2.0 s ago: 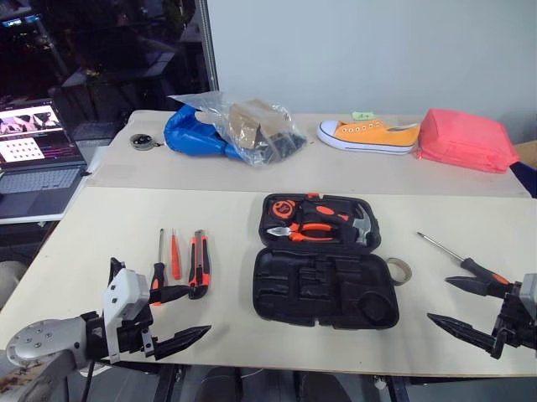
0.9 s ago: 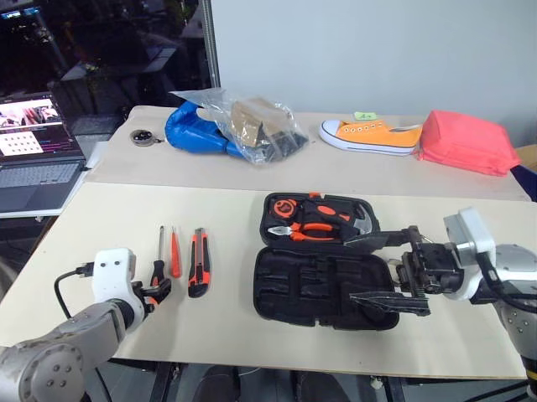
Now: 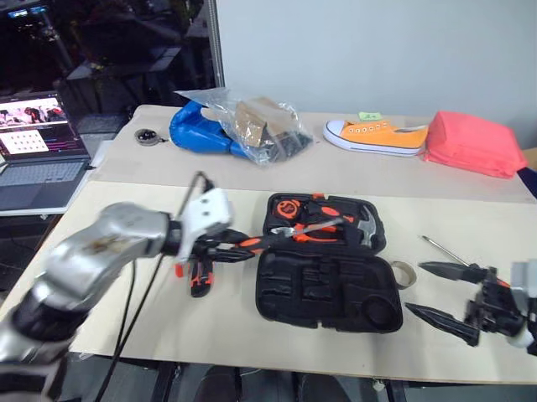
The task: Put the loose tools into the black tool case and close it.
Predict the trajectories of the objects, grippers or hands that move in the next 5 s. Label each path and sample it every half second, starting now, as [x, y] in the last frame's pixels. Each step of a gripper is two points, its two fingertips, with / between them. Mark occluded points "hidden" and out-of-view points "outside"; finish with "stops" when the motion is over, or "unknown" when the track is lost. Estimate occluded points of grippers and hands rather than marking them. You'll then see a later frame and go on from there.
black and orange screwdriver: [279, 237] [305, 262] [302, 260] [304, 258] [302, 257] [296, 257] [299, 258] [300, 258] [300, 258] [293, 256] [293, 257]
black and orange screwdriver: [477, 271] [477, 271] [477, 271] [477, 271] [477, 271] [470, 268] [476, 270] [477, 271] [476, 269] [423, 242] [363, 251]
roll of tape: [402, 275] [402, 275] [402, 275] [406, 277] [402, 275] [394, 272] [401, 273] [403, 274] [402, 274] [392, 269] [392, 269]
black tool case: [326, 264] [326, 264] [326, 264] [326, 263] [324, 262] [318, 261] [323, 263] [325, 263] [324, 263] [315, 259] [314, 260]
left gripper: [250, 240]/[254, 253] [277, 257]/[280, 265] [275, 255]/[278, 264] [294, 226]/[296, 235] [305, 252]/[306, 257] [298, 255]/[299, 260] [293, 228]/[305, 260] [301, 227]/[312, 272] [310, 222]/[318, 271] [282, 219]/[286, 259] [235, 232]/[247, 273]
right gripper: [418, 265]/[404, 304] [446, 267]/[427, 307] [438, 257]/[418, 296] [434, 252]/[413, 291] [426, 252]/[406, 291] [427, 247]/[404, 284] [458, 253]/[428, 281] [482, 254]/[494, 288] [463, 245]/[466, 270] [414, 233]/[415, 242] [363, 247]/[364, 255]

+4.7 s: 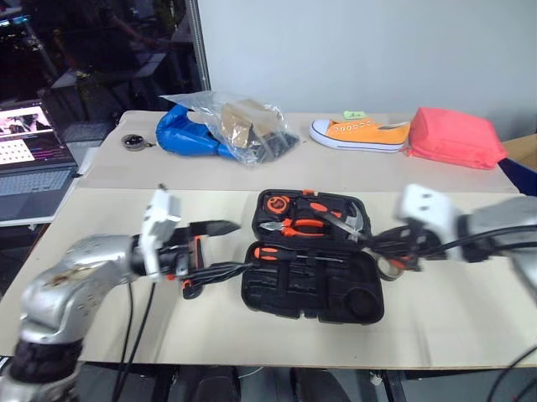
black and orange screwdriver: [369, 244] [358, 256] [348, 268] [339, 277] [341, 279] [336, 277] [337, 278] stops
orange voltage tester pen: [173, 258] [173, 258] [173, 258] [173, 258] [173, 258] [173, 258] [173, 258] [173, 258] [170, 256] [166, 252] [206, 251]
roll of tape: [390, 268] [393, 270] [397, 273] [400, 275] [402, 277] hidden hidden [400, 277] [400, 277] [400, 277] hidden
black tool case: [313, 259] [315, 260] [317, 262] [319, 263] [321, 265] [316, 264] [318, 265] stops
left gripper: [241, 226]/[255, 265] [231, 236]/[242, 277] [221, 245]/[229, 289] [214, 253]/[220, 299] [221, 252]/[226, 299] [214, 239]/[227, 277] [184, 244]/[208, 260] [154, 270]/[175, 265] [149, 270]/[174, 266] [150, 268]/[169, 266] [192, 261]/[196, 267]
right gripper: [368, 240]/[369, 247] [359, 251]/[361, 260] [351, 263]/[353, 272] [343, 269]/[344, 278] [332, 254]/[333, 260] [329, 266]/[328, 271] [328, 247]/[326, 272] [321, 233]/[317, 284] [316, 237]/[313, 287] [316, 239]/[312, 289] [349, 248]/[341, 297]

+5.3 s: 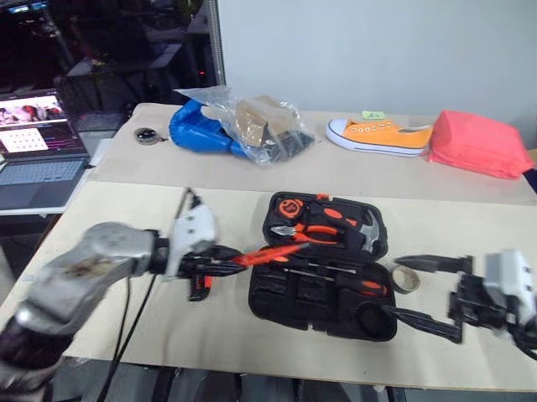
orange voltage tester pen: [268, 254] [291, 273] [299, 280] stops
left gripper: [243, 255]/[247, 267] [265, 268]/[268, 279] [272, 272]/[275, 282] [269, 269]/[269, 286] [282, 262]/[280, 282] [295, 265]/[295, 271] [288, 281]/[288, 287] [285, 281]/[285, 286] [281, 276]/[281, 281] [278, 260]/[278, 265] [239, 252]/[252, 254]
right gripper: [394, 260]/[381, 307] [436, 268]/[424, 316] [450, 264]/[439, 313] [446, 263]/[436, 313] [444, 261]/[435, 310] [441, 261]/[431, 310] [439, 263]/[429, 312] [434, 263]/[425, 312] [418, 258]/[410, 306] [416, 260]/[408, 308] [400, 249]/[392, 298]

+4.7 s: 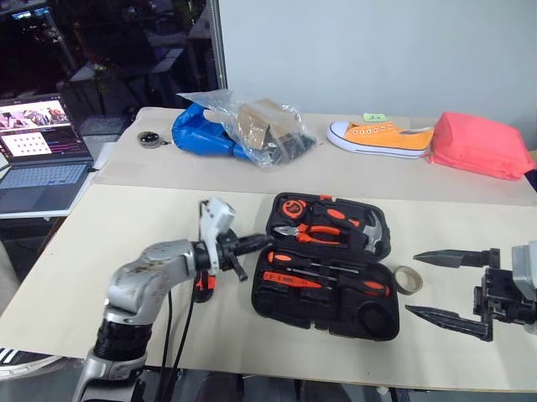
orange and black utility knife: [203, 266] [207, 266] [213, 253] [268, 264] [308, 290] [316, 307] stops
left gripper: [272, 238]/[273, 242] [218, 262]/[239, 262] [204, 259]/[224, 260] [258, 262]/[266, 276] [294, 282]/[296, 302] [299, 296]/[300, 318] [310, 277]/[309, 300] [307, 287]/[306, 300] [298, 286]/[298, 292] [286, 247]/[289, 276] [276, 233]/[280, 281]
right gripper: [413, 257]/[404, 306] [392, 244]/[384, 293] [389, 242]/[381, 289] [418, 259]/[405, 303] [443, 265]/[429, 309] [451, 257]/[441, 304] [439, 254]/[430, 300] [431, 253]/[422, 299] [437, 255]/[421, 297] [438, 265]/[422, 298] [424, 272]/[413, 296]

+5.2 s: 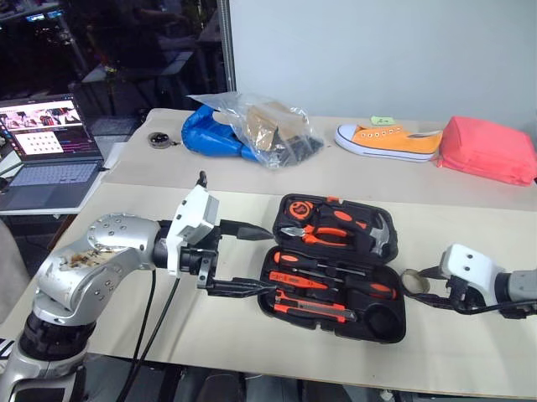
black and orange screwdriver: [310, 263] [310, 263] [310, 263] [310, 263] [310, 263] [310, 263] [310, 261] [307, 252] [297, 232] [289, 233] [291, 249]
black and orange screwdriver: [351, 282] [351, 282] [351, 282] [351, 282] [351, 282] [351, 282] [353, 280] [348, 269] [335, 243] [326, 247] [327, 270]
orange voltage tester pen: [300, 281] [300, 281] [300, 281] [300, 281] [300, 281] [300, 281] [302, 279] [298, 269] [290, 247] [278, 249] [277, 264]
orange and black utility knife: [312, 307] [312, 307] [312, 307] [312, 307] [312, 307] [312, 307] [313, 305] [311, 293] [304, 265] [290, 270] [283, 289]
roll of tape: [414, 283] [412, 284] [394, 301] [385, 321] [382, 319] [383, 322] [383, 319] [379, 304] [367, 268] [353, 277] [347, 308]
black tool case: [331, 268] [331, 268] [331, 268] [331, 268] [331, 268] [333, 268] [333, 266] [330, 254] [318, 226] [311, 221] [310, 261]
left gripper: [274, 236]/[278, 287] [276, 242]/[278, 294] [266, 251]/[263, 305] [259, 249]/[257, 297] [248, 219]/[264, 246] [275, 209]/[282, 210] [279, 210]/[286, 213] [278, 205]/[283, 209] [264, 189]/[270, 195] [254, 179]/[257, 185] [223, 216]/[229, 232]
right gripper: [417, 273]/[408, 294] [412, 290]/[408, 296] [392, 309]/[389, 317] [382, 318]/[377, 325] [374, 255]/[364, 269] [388, 227]/[386, 232] [392, 232]/[391, 237] [388, 224]/[387, 229] [369, 199]/[369, 204] [374, 200]/[373, 206] [392, 257]/[386, 264]

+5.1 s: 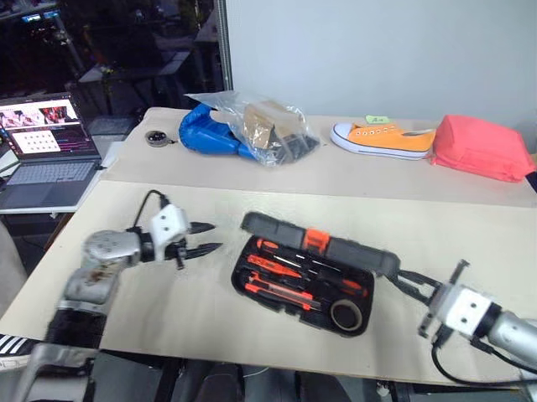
black tool case: [310, 271] [306, 276] [301, 257] [287, 230] [285, 229] [284, 229] [284, 229] [281, 228] [279, 227] [275, 224] [274, 224]
left gripper: [216, 226]/[222, 245] [210, 243]/[213, 264] [239, 271]/[237, 299] [258, 243]/[260, 266] [257, 250]/[268, 275] [253, 248]/[261, 271] [258, 249]/[267, 269] [260, 249]/[268, 268] [262, 247]/[269, 266] stops
right gripper: [396, 271]/[388, 278] [399, 310]/[393, 323] [358, 285]/[356, 290] [336, 242]/[329, 247] [326, 260]/[304, 276] [319, 250]/[294, 265] [315, 253]/[300, 262] [309, 247]/[294, 255] [315, 245]/[303, 256] [298, 249]/[295, 253] [306, 248]/[304, 252]

